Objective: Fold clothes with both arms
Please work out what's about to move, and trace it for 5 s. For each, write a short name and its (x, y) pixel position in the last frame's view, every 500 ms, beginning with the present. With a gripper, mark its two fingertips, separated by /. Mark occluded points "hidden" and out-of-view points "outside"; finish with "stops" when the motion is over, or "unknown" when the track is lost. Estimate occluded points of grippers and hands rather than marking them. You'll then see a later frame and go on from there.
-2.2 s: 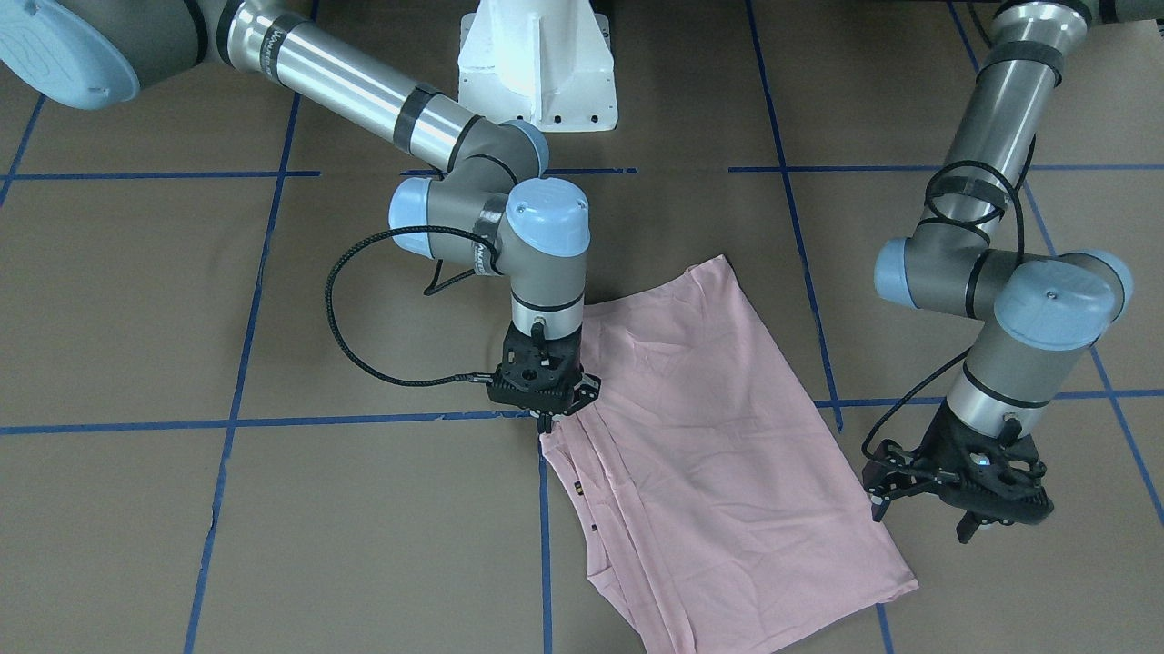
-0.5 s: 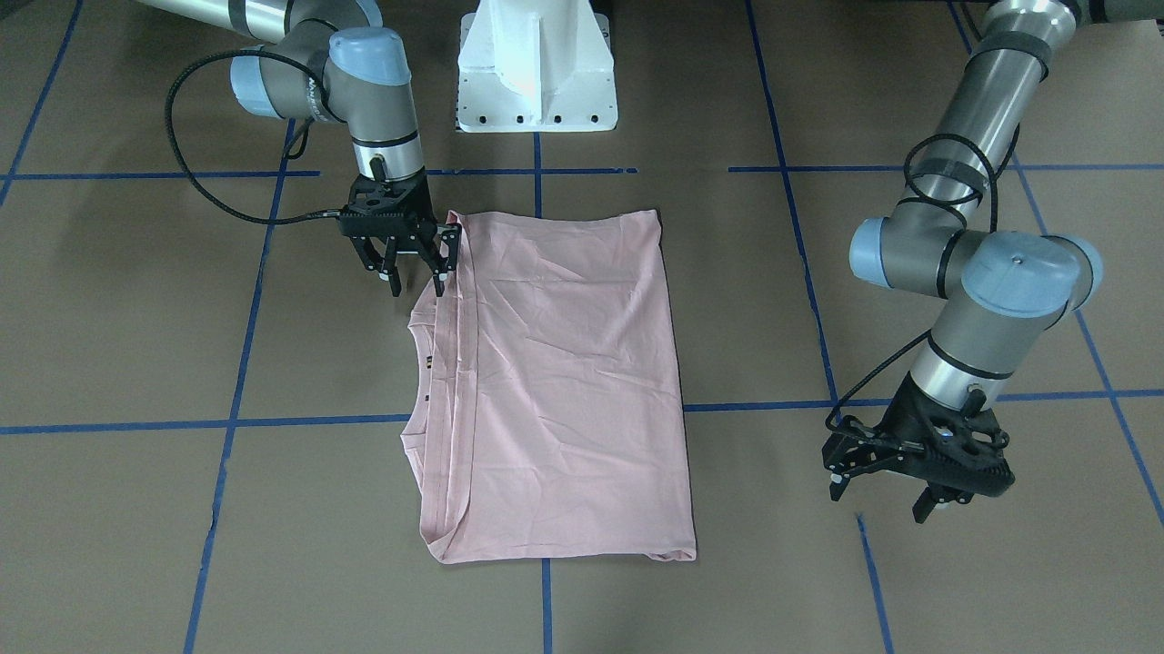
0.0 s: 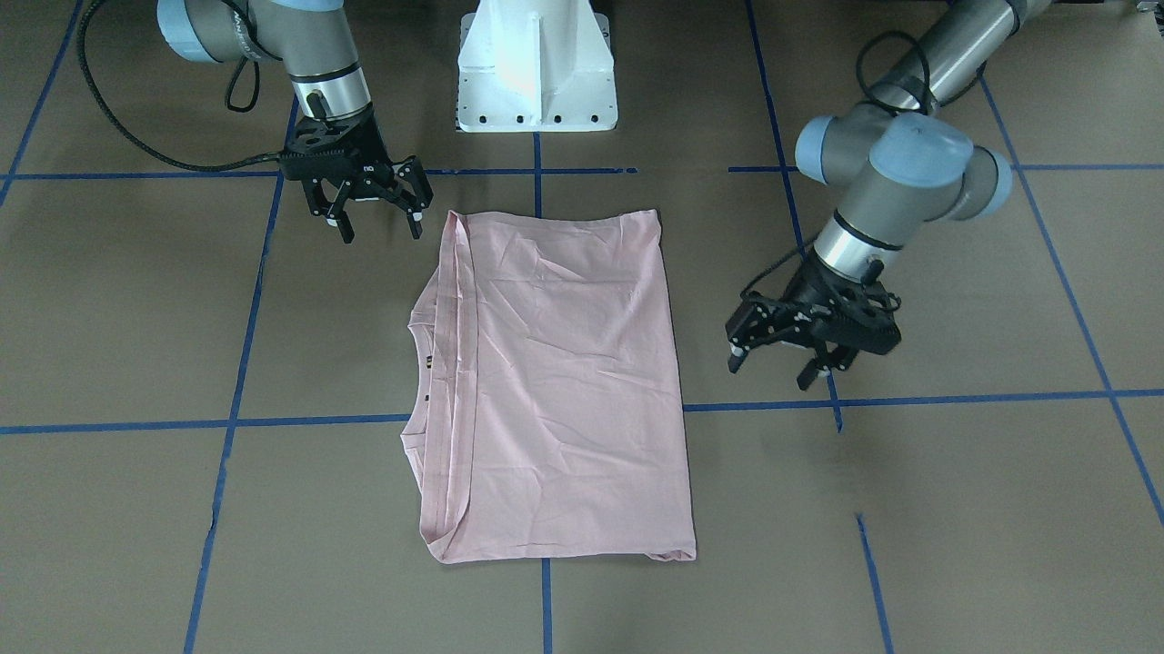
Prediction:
robot's left gripper: (798, 390)/(734, 373) (690, 239)/(634, 229) (664, 220)/(619, 216) (660, 226)/(625, 225) (658, 229)/(628, 228) (641, 228)/(640, 228) stops
robot's right gripper: (417, 238)/(355, 243) (415, 232)/(353, 236) (417, 231)/(355, 236) (421, 229)/(359, 235) (422, 229)/(360, 234) (424, 227)/(362, 233) (464, 217)/(409, 215) (494, 230)/(448, 223) (498, 231)/(459, 225) (495, 241)/(459, 233) (506, 248)/(470, 240)

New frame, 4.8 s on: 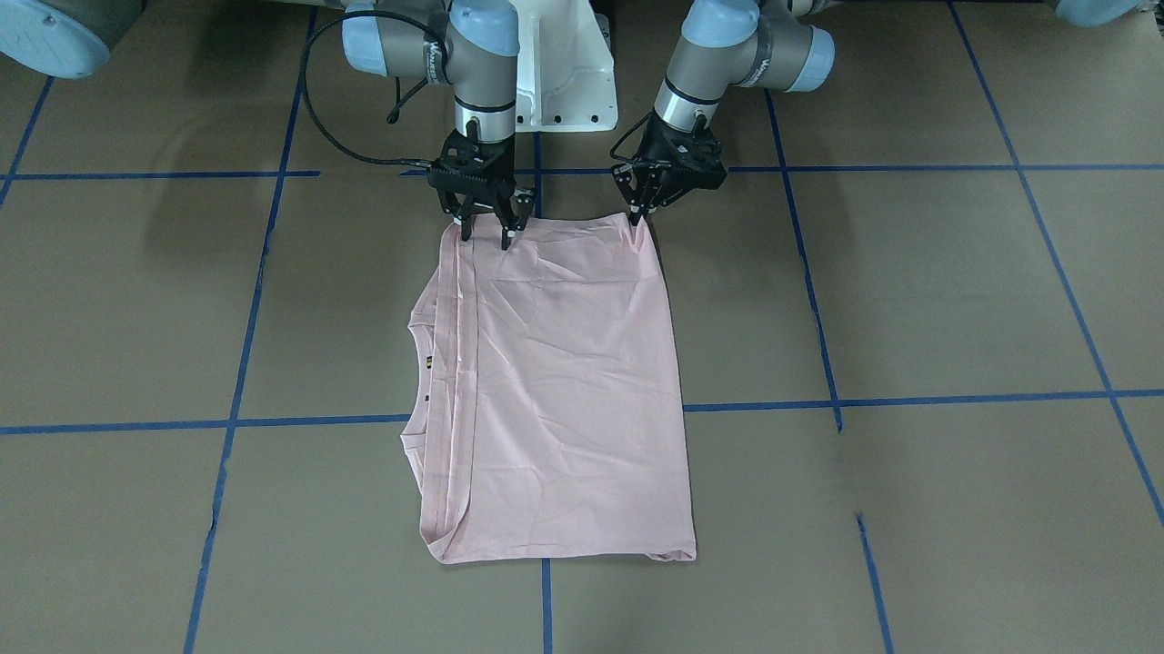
pink shirt: (553, 391) (553, 391) (553, 391) (553, 391) (553, 391) (553, 391) (553, 391) (553, 386) (553, 370) (555, 338) (556, 306)
robot's left gripper: (634, 226)/(633, 225) (633, 226)/(632, 226) (632, 227)/(631, 227) (632, 227)/(631, 227) (632, 227)/(631, 227) (632, 227)/(631, 227) (632, 227)/(631, 227) (631, 225)/(630, 225) (623, 172)/(622, 172) (636, 84)/(635, 83) (650, 174)/(649, 174)
robot's right gripper: (505, 246)/(469, 238) (503, 249)/(467, 240) (498, 244)/(462, 236) (494, 242)/(458, 234) (492, 242)/(459, 234) (487, 241)/(465, 236) (480, 238)/(478, 238) (485, 236)/(483, 236) (475, 192)/(474, 192) (455, 125)/(454, 125) (459, 169)/(457, 169)

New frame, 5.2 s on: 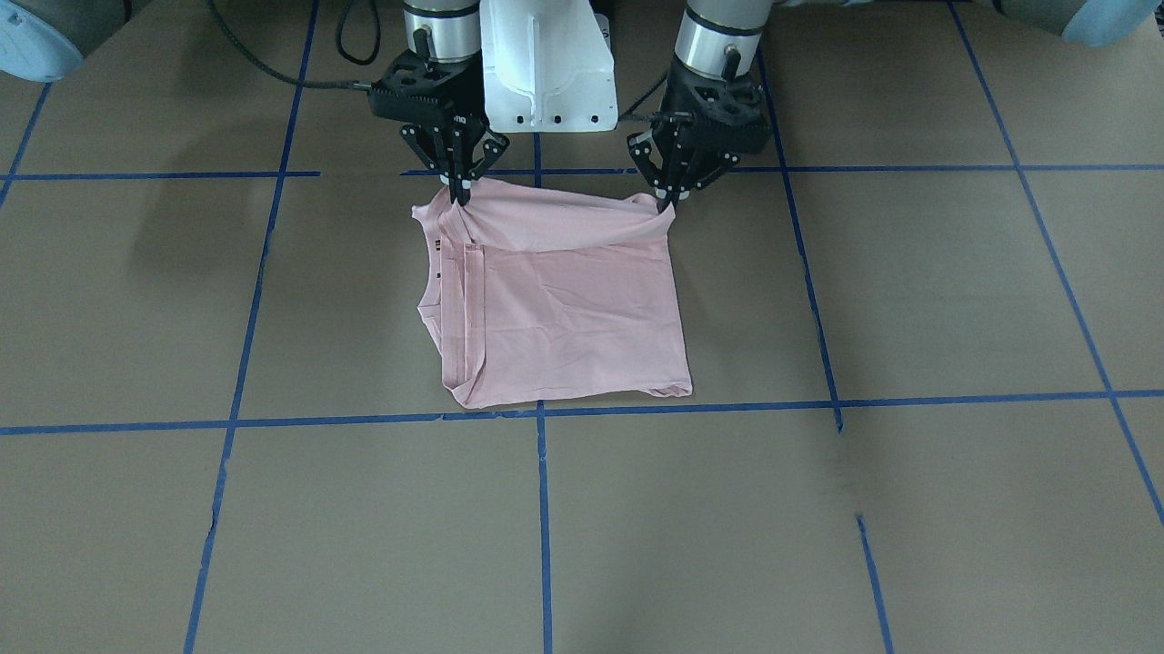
pink shirt: (557, 294) (561, 307) (566, 320) (571, 332) stops
robot's left gripper: (664, 218)/(663, 218) (675, 310)/(674, 310) (680, 349)/(679, 349) (754, 410)/(711, 403) (793, 404)/(719, 388) (925, 378)/(839, 353) outside/(1068, 318) outside outside outside outside
robot's right gripper: (462, 203)/(460, 203) (477, 315)/(475, 315) (482, 358)/(478, 357) (493, 420)/(434, 411) (488, 413)/(414, 407) (314, 391)/(231, 400) (22, 361)/outside outside outside outside outside

